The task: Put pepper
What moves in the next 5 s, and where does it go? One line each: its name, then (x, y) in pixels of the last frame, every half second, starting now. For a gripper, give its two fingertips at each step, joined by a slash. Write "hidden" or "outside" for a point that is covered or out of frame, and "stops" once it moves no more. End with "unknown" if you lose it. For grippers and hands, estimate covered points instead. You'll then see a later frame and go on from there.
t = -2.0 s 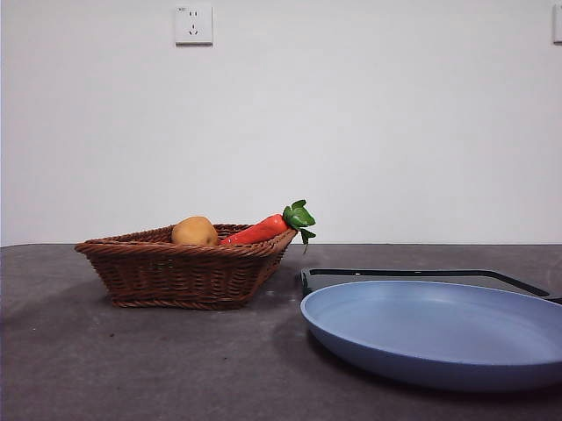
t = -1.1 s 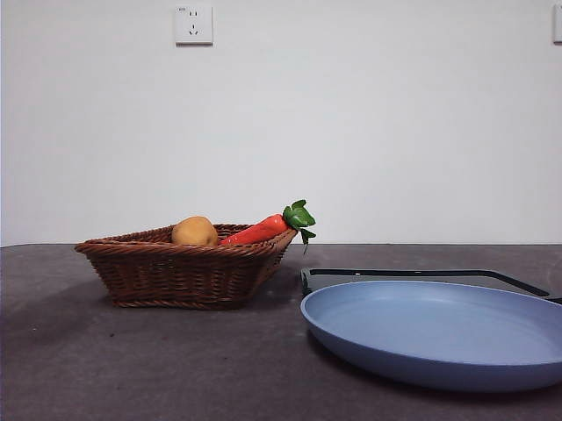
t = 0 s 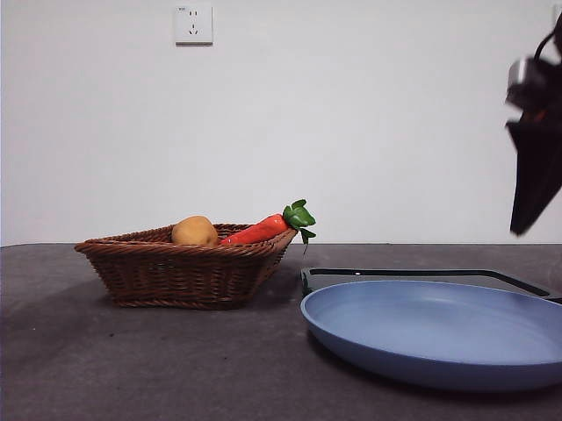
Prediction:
blue plate: (443, 333) (443, 333) (438, 322) (448, 169) (460, 87) (464, 72) (464, 72) (456, 103) (408, 185) (350, 213) (356, 217)
green pepper: hidden hidden hidden hidden hidden hidden hidden hidden (246, 132) (315, 166) (317, 204)
left gripper: outside outside outside (132, 115)/(172, 96) (150, 196)/(191, 192) (161, 256)/(196, 260) (160, 271)/(190, 275) (166, 223)/(190, 228) (202, 139)/(234, 147) (267, 173)/(306, 180) (269, 198)/(309, 202)
right gripper: (515, 234)/(560, 241) (511, 314)/(551, 326) (525, 303)/(538, 313) (542, 154)/(553, 165) outside outside outside outside (505, 175)/(516, 185) (448, 206)/(460, 214) (454, 208)/(467, 215)

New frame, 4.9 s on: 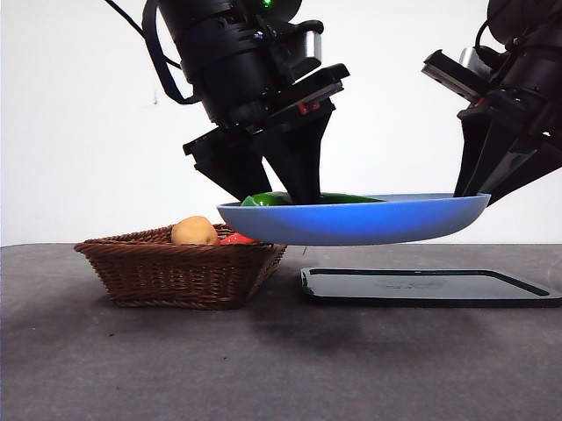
blue plate: (354, 218) (373, 211) (424, 258) (418, 273) stops
green pepper: (313, 205) (347, 199) (413, 250) (408, 264) stops
left gripper: (270, 211)/(310, 218) (262, 108)/(299, 89) outside outside outside outside outside outside outside outside outside
right gripper: (453, 209)/(465, 216) (464, 203)/(477, 210) (499, 258)/(507, 265) (492, 265)/(504, 274) (493, 195)/(526, 210) outside outside outside outside outside outside

